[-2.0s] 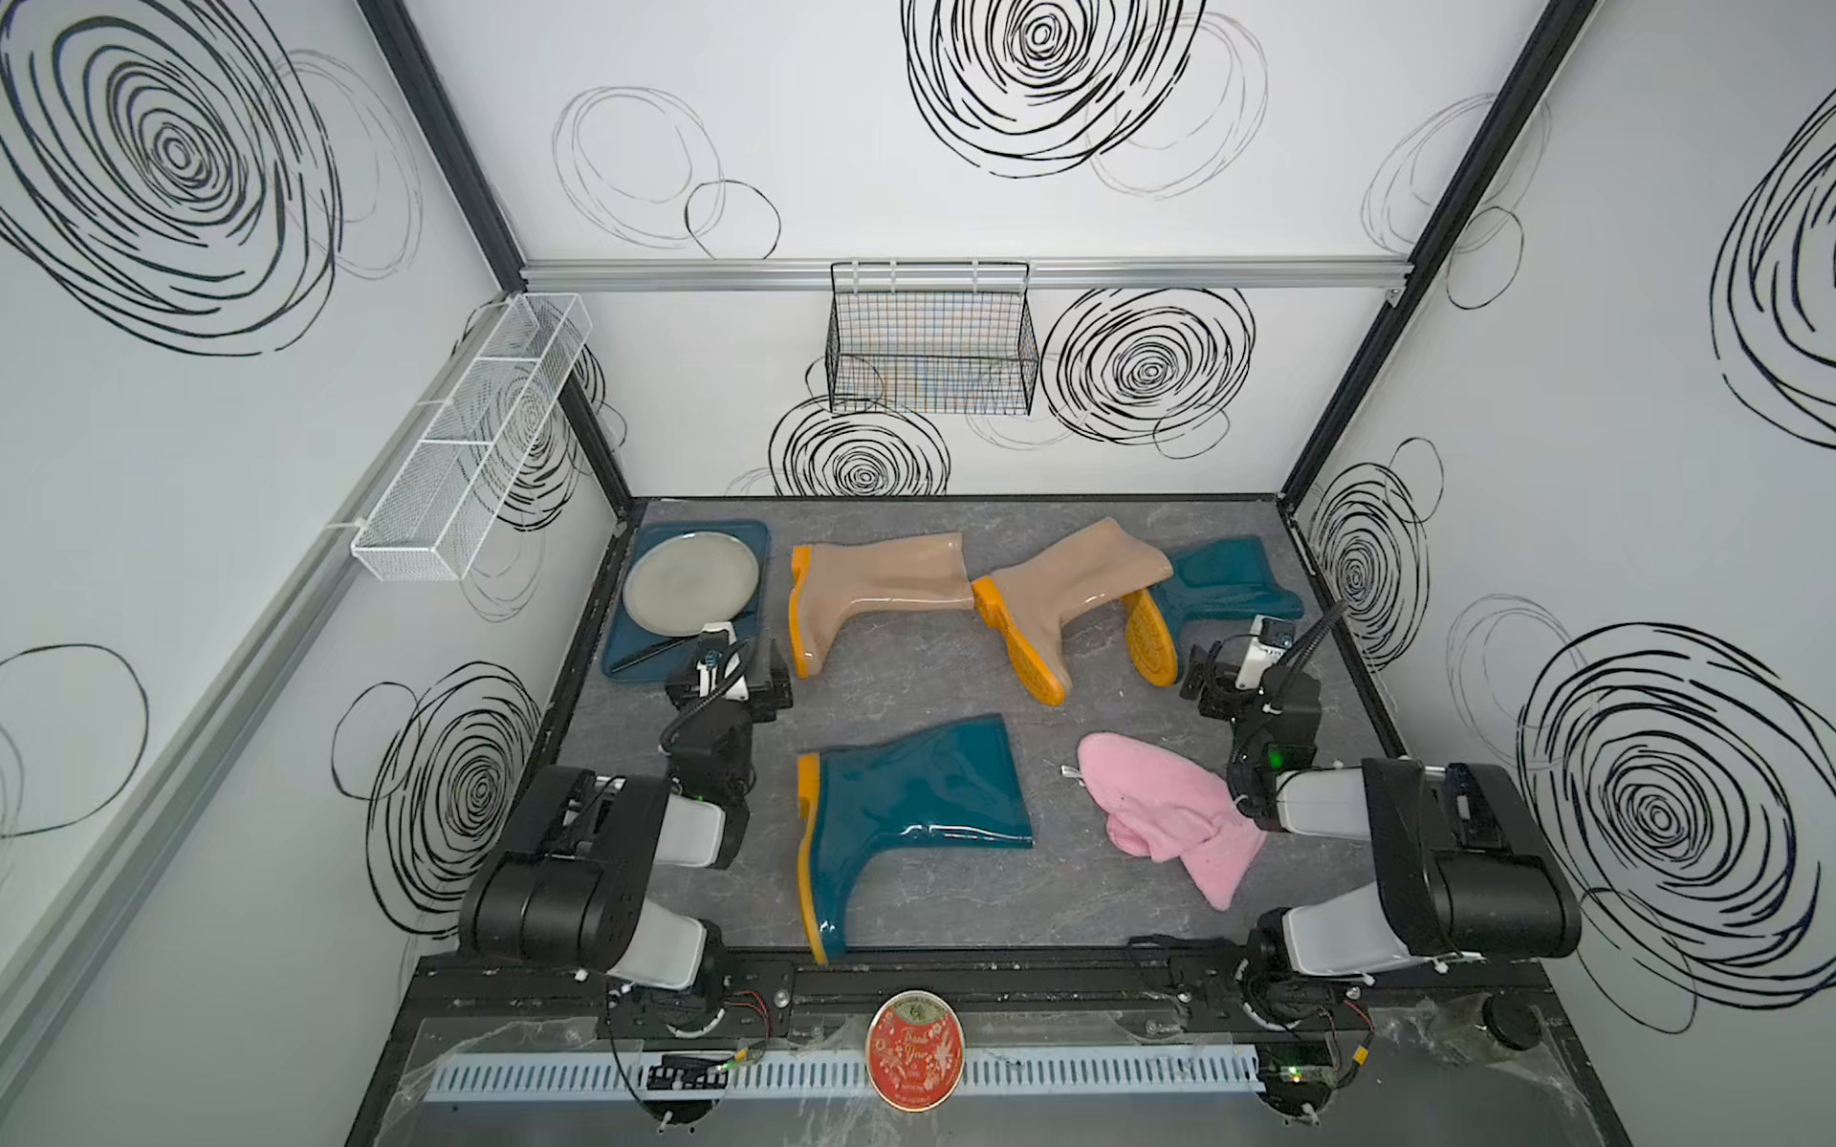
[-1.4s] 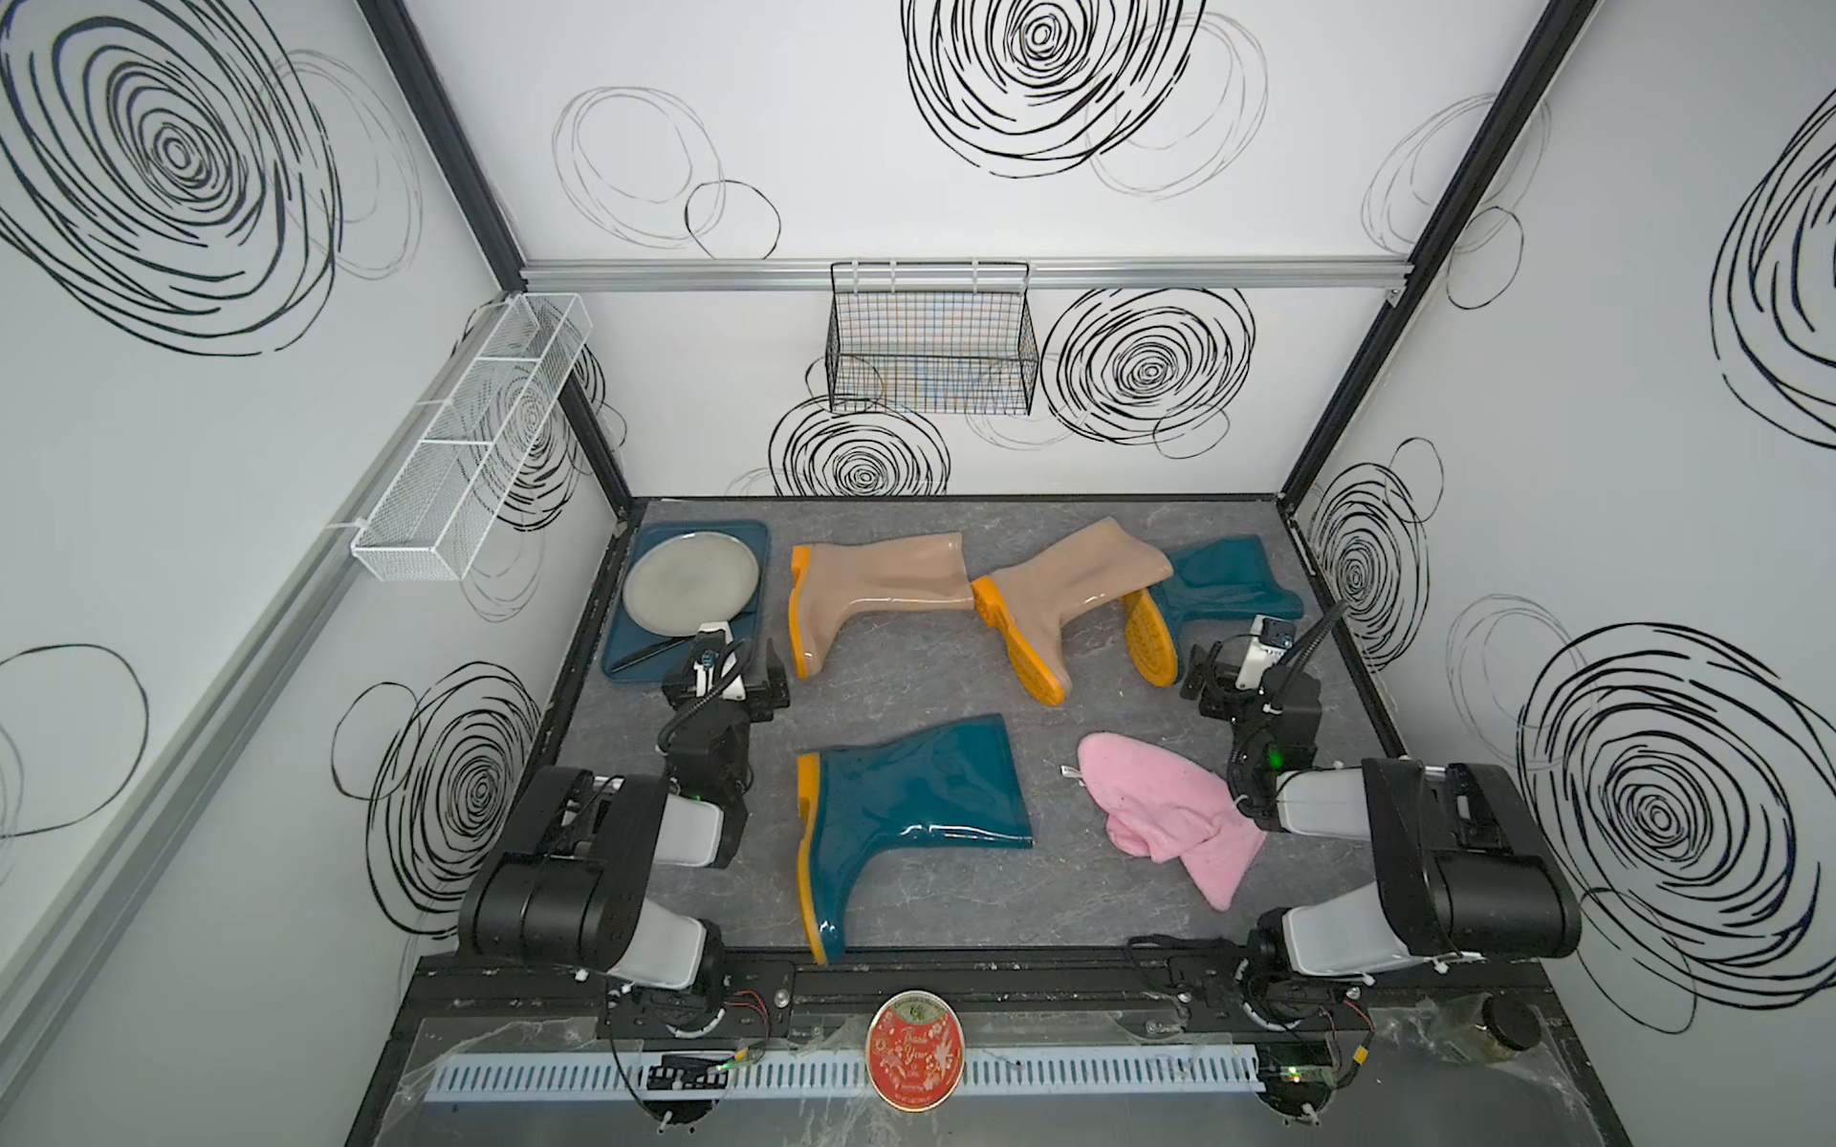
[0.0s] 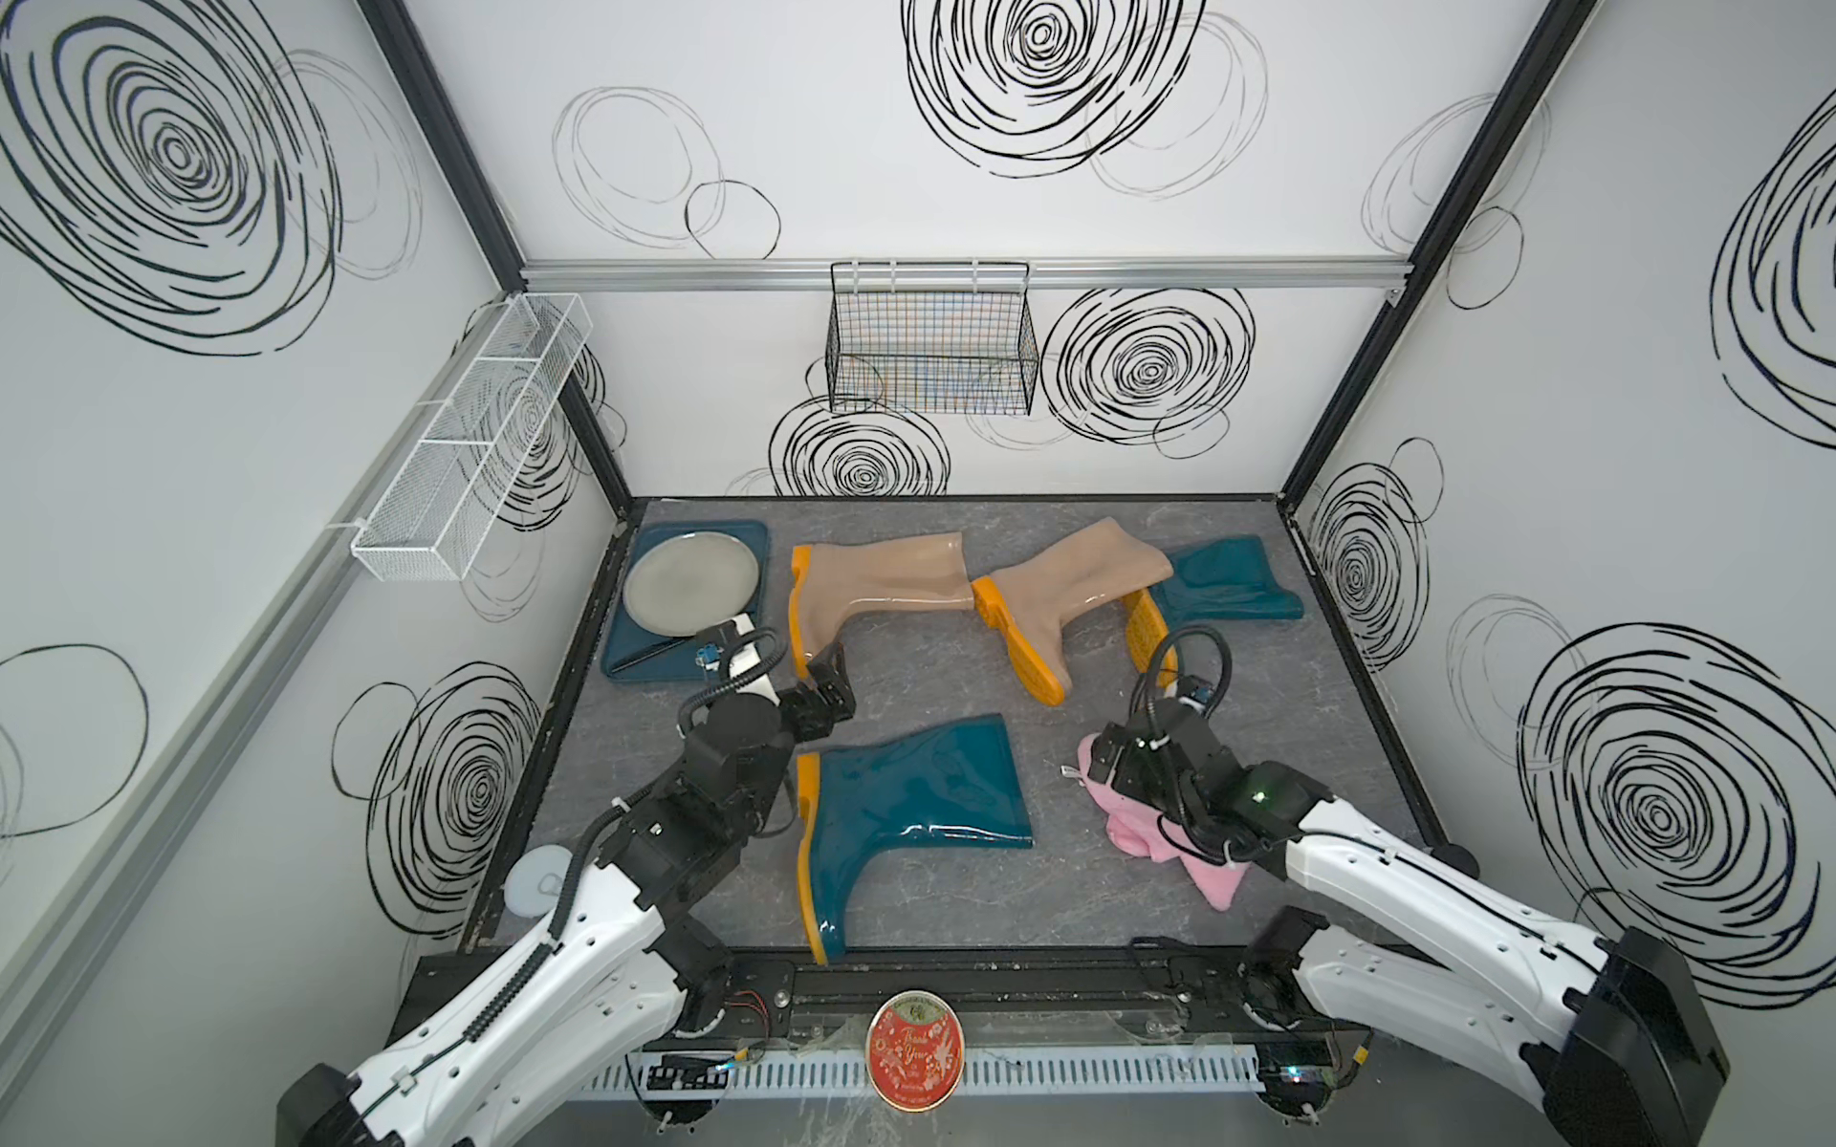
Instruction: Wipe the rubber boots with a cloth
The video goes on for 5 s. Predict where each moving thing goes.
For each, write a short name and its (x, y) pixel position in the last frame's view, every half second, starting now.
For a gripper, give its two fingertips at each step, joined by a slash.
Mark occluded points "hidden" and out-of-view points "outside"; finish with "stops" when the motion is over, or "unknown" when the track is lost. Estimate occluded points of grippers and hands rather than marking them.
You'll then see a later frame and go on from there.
pink cloth: (1168, 809) (1168, 811) (1162, 794) (1236, 663) (1427, 569) (1490, 563) (1461, 574) (1420, 585) (1378, 581) (1337, 577) (1255, 651)
teal rubber boot: (1199, 596) (1199, 596) (1199, 596) (1199, 596) (1199, 596) (1199, 596) (1209, 600) (1222, 605) (1214, 647) (1206, 688) (1191, 746)
left gripper: (809, 662)/(841, 648) (774, 756)/(833, 754) (790, 768)/(848, 772) (953, 721)/(984, 744) (1149, 660)/(1172, 690) (1166, 632)/(1194, 668) (1159, 625)/(1185, 660) (1156, 622)/(1179, 654) (1148, 640)/(1166, 669) (1140, 659)/(1153, 685) (1110, 730)/(1125, 755)
right gripper: (1090, 763)/(1122, 734) (1098, 786)/(1129, 764) (1126, 779)/(1146, 765) (1216, 697)/(1231, 683) (1387, 625)/(1417, 597) (1455, 609)/(1485, 584) (1441, 614)/(1466, 593) (1414, 622)/(1434, 602) (1383, 612)/(1399, 593) (1352, 601)/(1364, 584) (1270, 651)/(1281, 636)

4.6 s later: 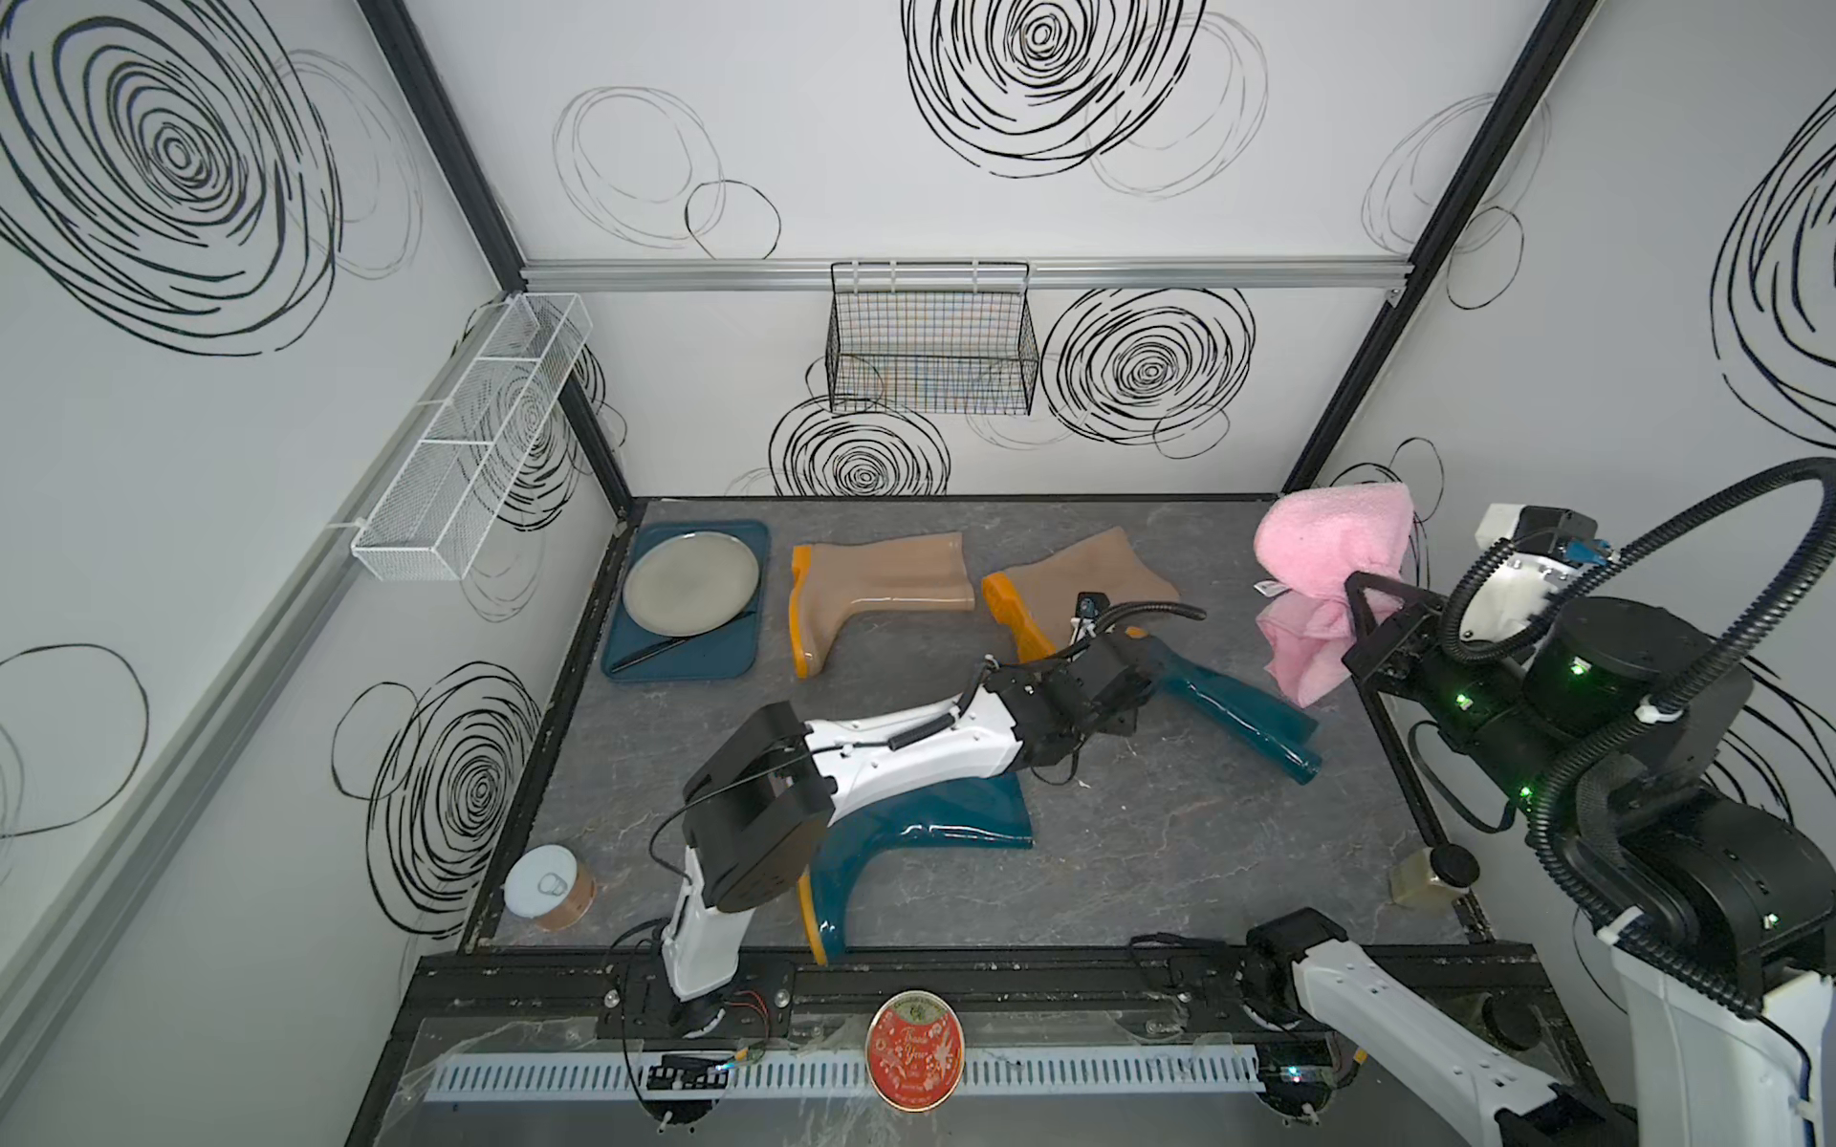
pink cloth: (1328, 576) (1236, 670) (1145, 763) (1147, 748) (1159, 734) (1147, 749) (1165, 775) (1162, 784) (1145, 774) (1218, 812) (1198, 799)
teal rubber boot: (1205, 697) (1188, 758) (1170, 820) (1175, 813) (1185, 809) (1185, 817) (1192, 823) (1185, 820) (1160, 802) (1152, 784) (1149, 782)
left gripper: (1139, 662)/(1150, 688) (1103, 747)/(1119, 771) (1067, 832)/(1087, 855) (1063, 807)/(1080, 830) (1059, 803)/(1076, 826) (1062, 806)/(1079, 829) (1064, 806)/(1082, 829) (1065, 805)/(1083, 829) (1064, 801)/(1085, 826) (1050, 789)/(1073, 812) (1043, 784)/(1066, 810)
right gripper: (1345, 599)/(1357, 582) (1251, 664)/(1262, 649) (1156, 728)/(1168, 717) (1155, 710)/(1166, 698) (1173, 700)/(1185, 688) (1122, 716)/(1133, 705) (1169, 726)/(1180, 715) (1162, 735)/(1173, 723) (1121, 748)/(1132, 736) (1192, 797)/(1204, 786) (1171, 786)/(1183, 775)

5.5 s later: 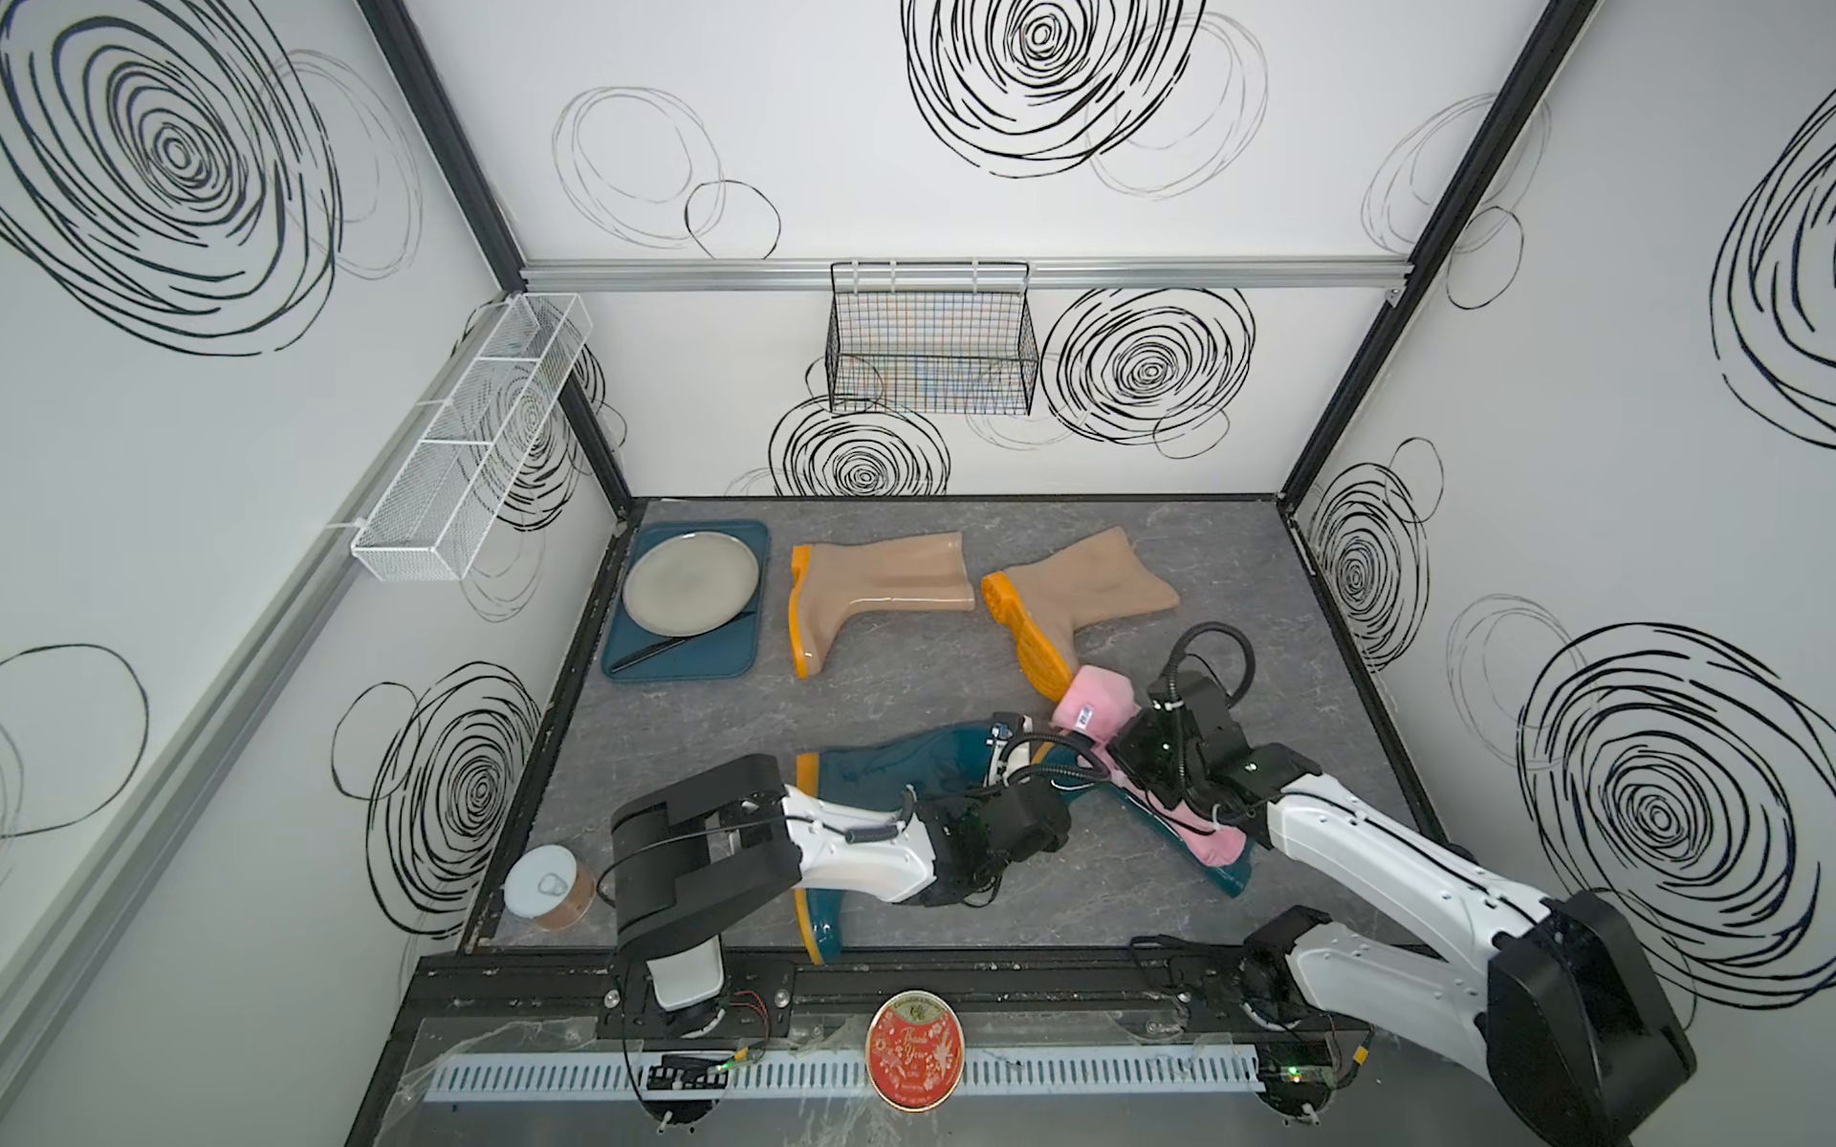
pink cloth: (1147, 763) (1242, 837) (1199, 817) (1162, 767) (1180, 783) (1113, 747) (1095, 751) (1064, 751) (1073, 820) (1093, 794) (1117, 815)
right gripper: (1110, 748)/(1122, 737) (1199, 800)/(1211, 789) (1127, 757)/(1139, 746) (1102, 749)/(1114, 738) (1131, 772)/(1143, 761) (1075, 736)/(1087, 724) (1073, 762)/(1084, 751) (1059, 780)/(1070, 768) (1059, 846)/(1067, 834) (1087, 794)/(1099, 783) (1106, 810)/(1117, 798)

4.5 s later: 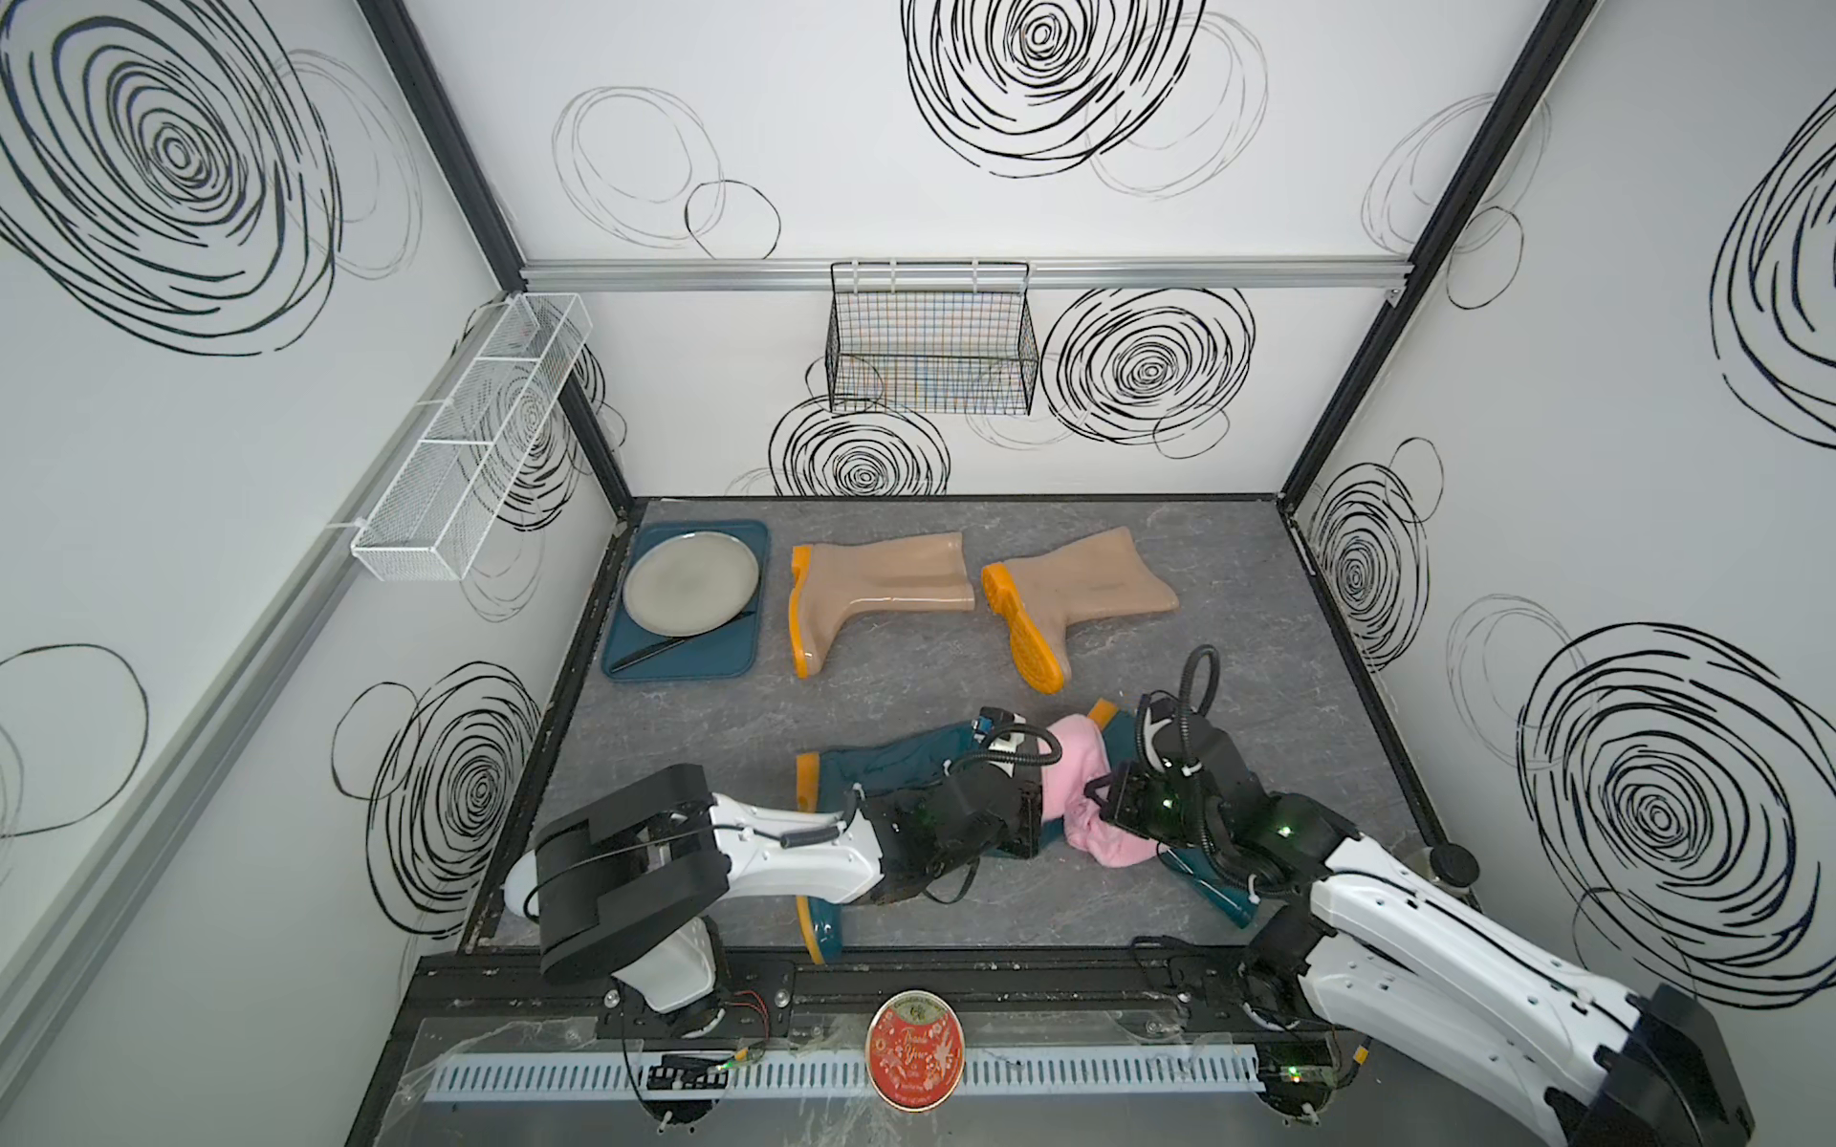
pink cloth: (1093, 794) (1117, 815) (1140, 835) (1162, 854) (1185, 826) (1193, 794) (1188, 774) (1165, 866) (1199, 849) (1227, 826) (1197, 790)
right gripper: (1087, 794)/(1099, 783) (1106, 810)/(1117, 798) (1124, 825)/(1136, 814) (1147, 838)/(1158, 827) (1170, 790)/(1182, 779) (1170, 746)/(1181, 735) (1159, 728)/(1170, 717) (1136, 855)/(1147, 843) (1162, 849)/(1173, 837) (1181, 810)/(1193, 798) (1147, 776)/(1159, 764)

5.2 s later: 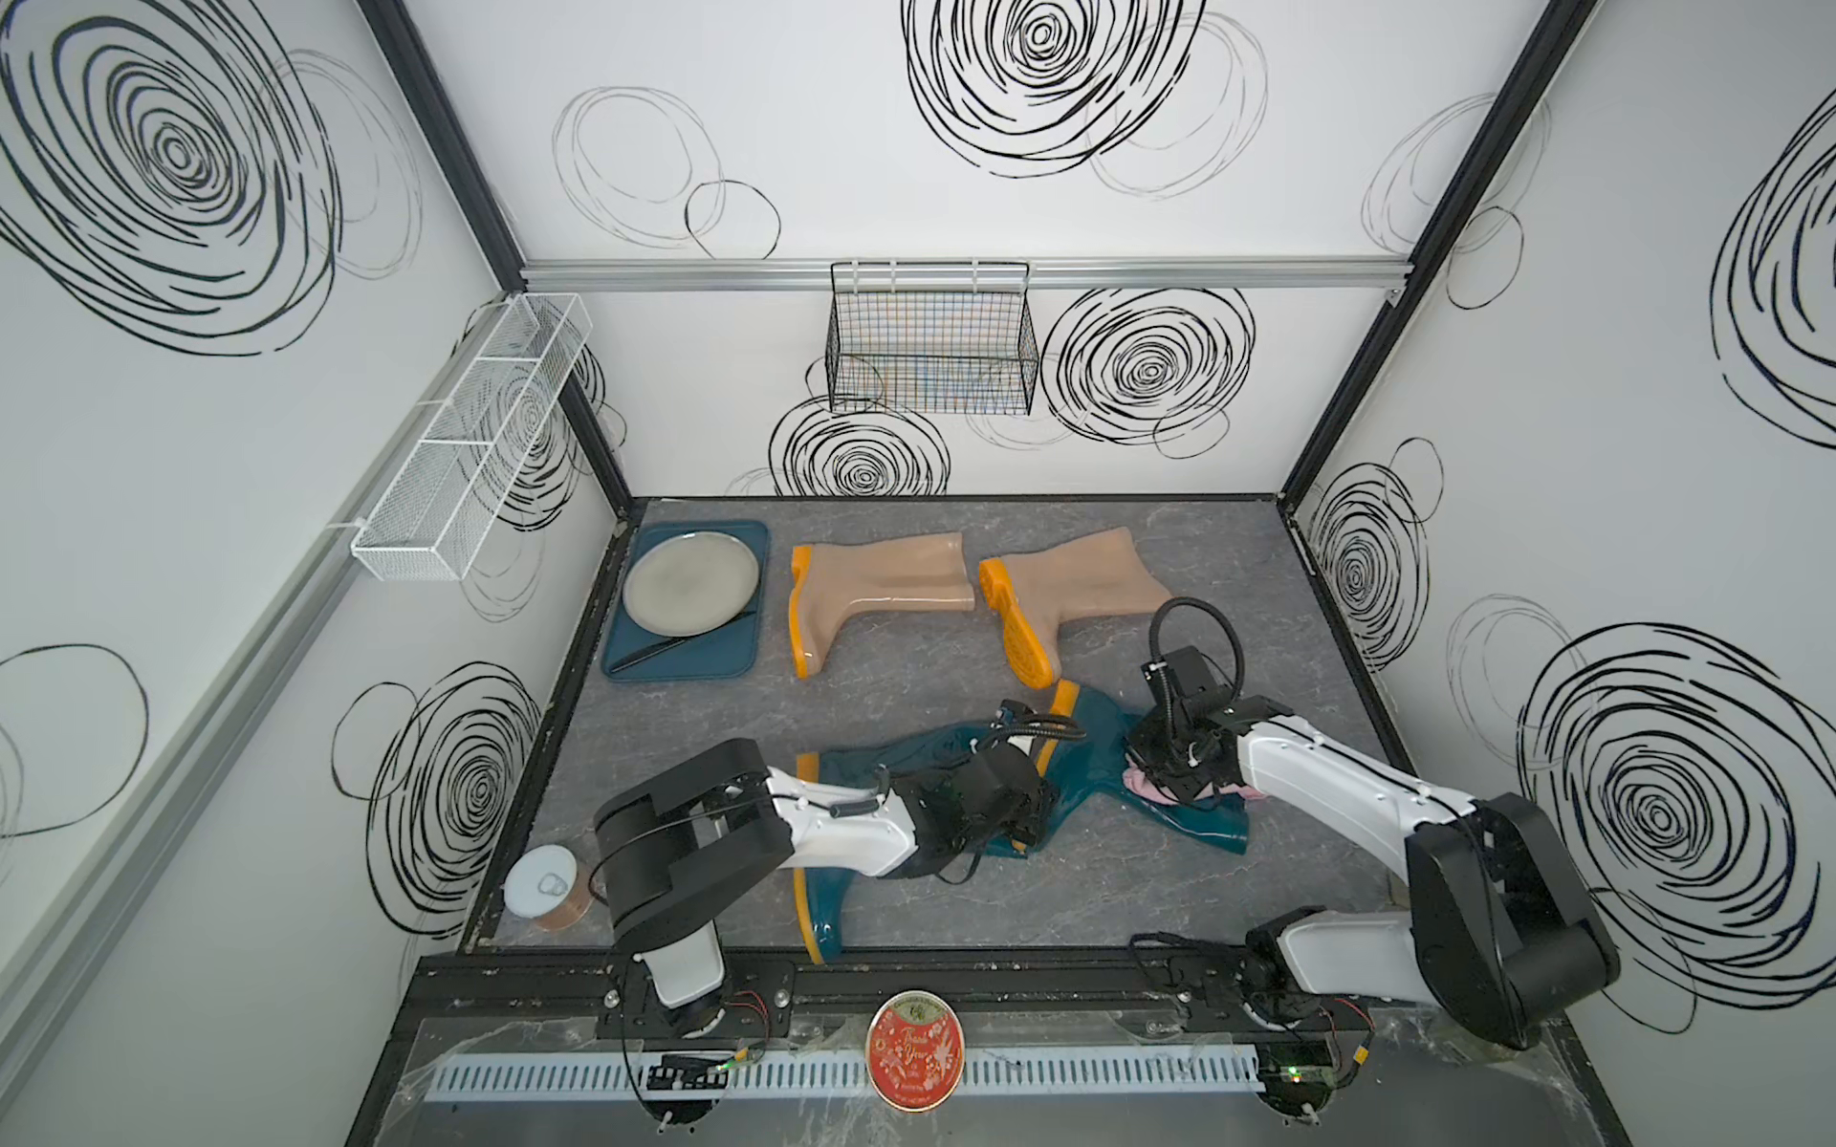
pink cloth: (1176, 768) (1116, 714) (1188, 760) (1205, 785) (1218, 791) (1211, 715) (1252, 627) (1426, 567) (1497, 621) (1553, 658) (1583, 665)
left gripper: (1033, 797)/(1041, 832) (1036, 797)/(1044, 832) (1038, 800)/(1047, 834) (1040, 800)/(1049, 834) (1048, 801)/(1056, 836) (1083, 805)/(1088, 845) (1131, 815)/(1132, 859) (1203, 834)/(1202, 879) (1225, 834)/(1231, 874) (1242, 830)/(1250, 867) (1252, 786)/(1262, 824)
right gripper: (1130, 754)/(1142, 743) (1061, 700)/(1073, 688) (1170, 766)/(1182, 754) (1185, 786)/(1196, 775) (1199, 788)/(1210, 777) (1212, 714)/(1223, 702) (1262, 638)/(1275, 624) (1416, 611)/(1434, 589) (1501, 663)/(1518, 642) (1566, 699)/(1584, 678) (1597, 705)/(1617, 685)

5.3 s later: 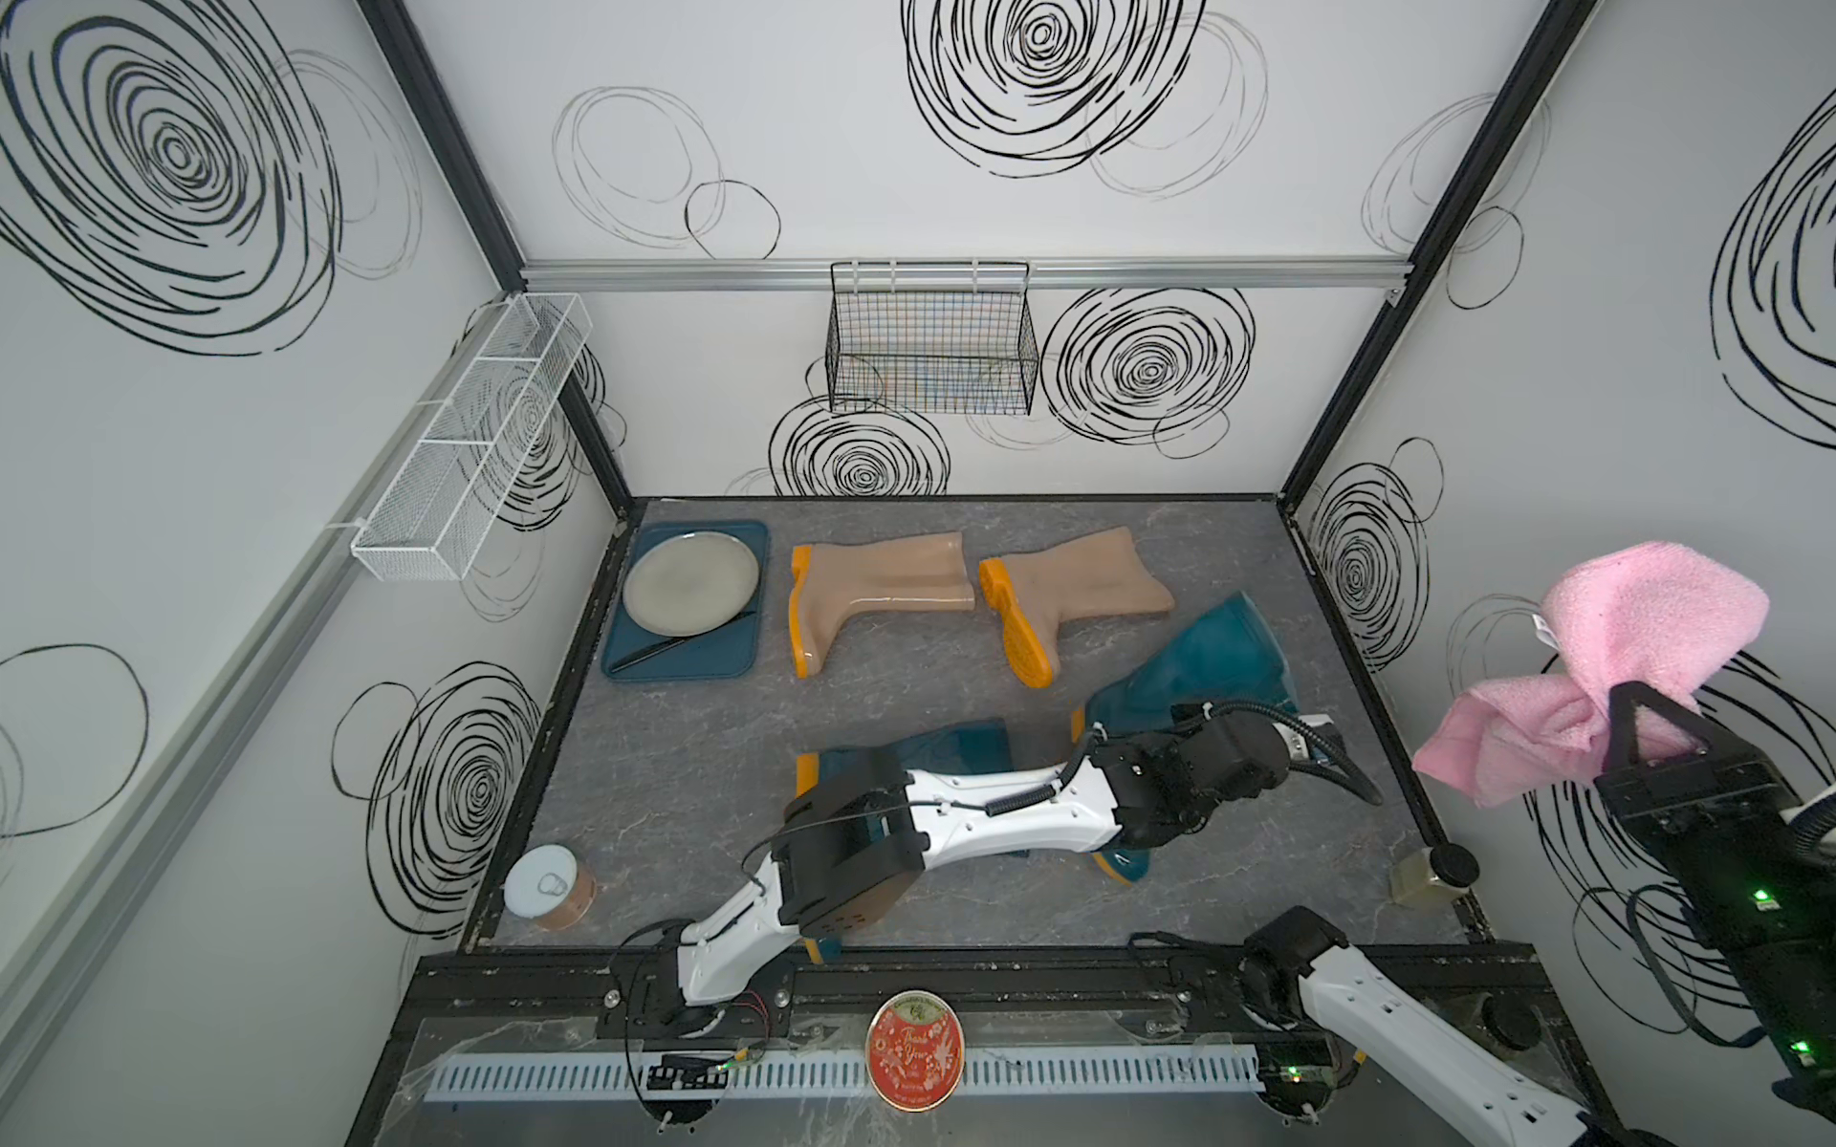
pink cloth: (1601, 665) (1518, 664) (1434, 663) (1351, 662) (1271, 689) (1236, 693) (1241, 679) (1238, 693) (1193, 740) (1200, 755) (1231, 740)
teal rubber boot: (1176, 720) (1172, 735) (1169, 750) (1165, 766) (1169, 798) (1148, 759) (1125, 701) (1142, 751) (1130, 820) (1127, 809) (1127, 797)
beige rubber boot: (1064, 594) (1066, 602) (1068, 611) (1070, 619) (1074, 636) (1070, 624) (1061, 596) stops
left gripper: (1262, 731)/(1274, 768) (1214, 736)/(1230, 770) (1167, 741)/(1186, 772) (1119, 746)/(1142, 774) (1113, 756)/(1136, 782) (1091, 709)/(1114, 735) (1081, 658)/(1104, 684) (1099, 718)/(1122, 744) (1074, 794)/(1097, 820) (1063, 785)/(1086, 811) (1056, 771)/(1079, 797)
right gripper: (1612, 705)/(1632, 685) (1523, 699)/(1541, 679) (1434, 692)/(1449, 672) (1345, 685)/(1357, 665) (1272, 704)/(1283, 686) (1241, 710)/(1253, 693) (1245, 705)/(1257, 688) (1235, 716)/(1246, 700) (1190, 755)/(1201, 741) (1184, 751)/(1195, 737) (1199, 717)/(1211, 703)

